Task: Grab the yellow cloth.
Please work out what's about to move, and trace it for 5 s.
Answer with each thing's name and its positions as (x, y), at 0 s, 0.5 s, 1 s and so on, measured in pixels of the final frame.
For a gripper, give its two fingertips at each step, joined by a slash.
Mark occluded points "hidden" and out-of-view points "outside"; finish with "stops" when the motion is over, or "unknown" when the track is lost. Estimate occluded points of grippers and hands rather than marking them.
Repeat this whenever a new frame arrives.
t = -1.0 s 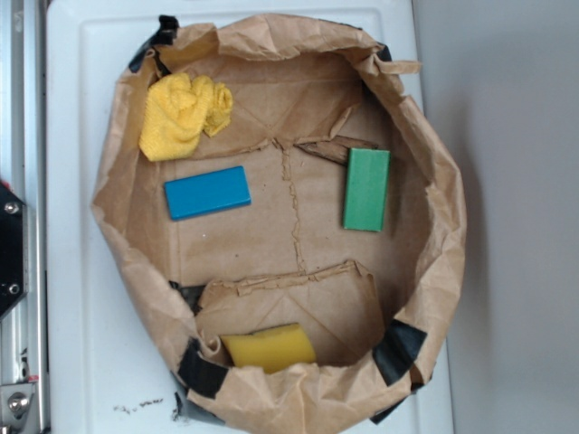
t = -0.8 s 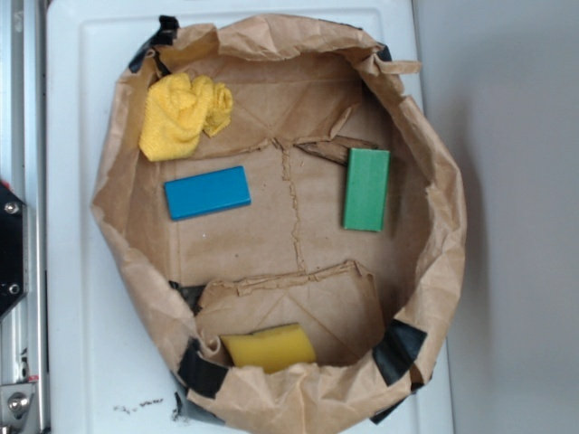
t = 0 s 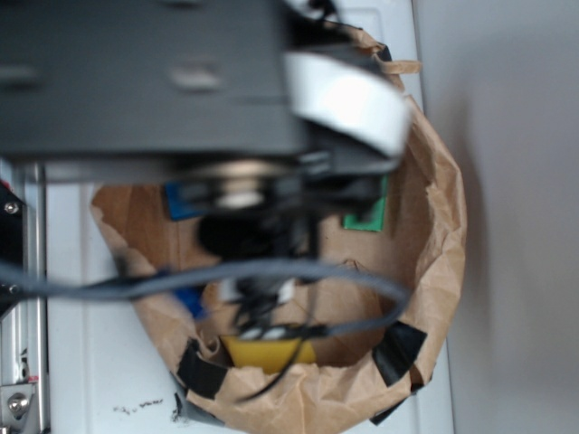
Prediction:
robot's right gripper: (244, 155)/(242, 284) (290, 122)/(294, 241) (276, 67)/(255, 168) (231, 101)/(198, 179) (231, 104)/(196, 186) (232, 104)/(197, 186) (228, 120)/(193, 185) (227, 147)/(210, 184) (241, 167)/(232, 189) (254, 140)/(238, 179) (242, 121)/(207, 189)

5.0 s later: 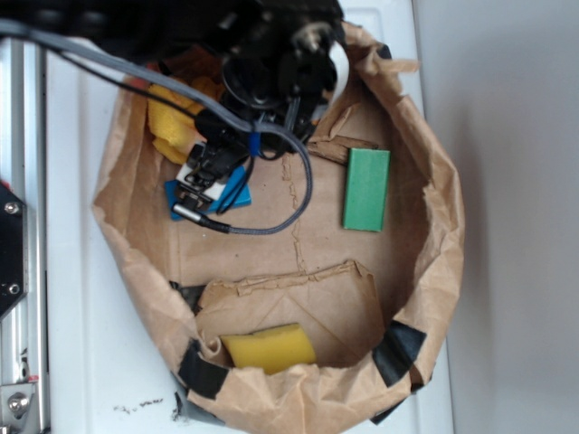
yellow cloth: (187, 119) (185, 118) (185, 122) (184, 123) (184, 124) (184, 124) (188, 124) (188, 125) (185, 128) (190, 130) (191, 140)
robot's right gripper: (242, 121)/(207, 189) (236, 120)/(199, 181) (223, 152)/(203, 190) (218, 181)/(207, 202) (233, 179)/(218, 209) (246, 128)/(207, 197) (259, 104)/(212, 178) (250, 118)/(200, 186) (236, 124)/(186, 180) (244, 132)/(203, 179) (223, 180)/(198, 205)

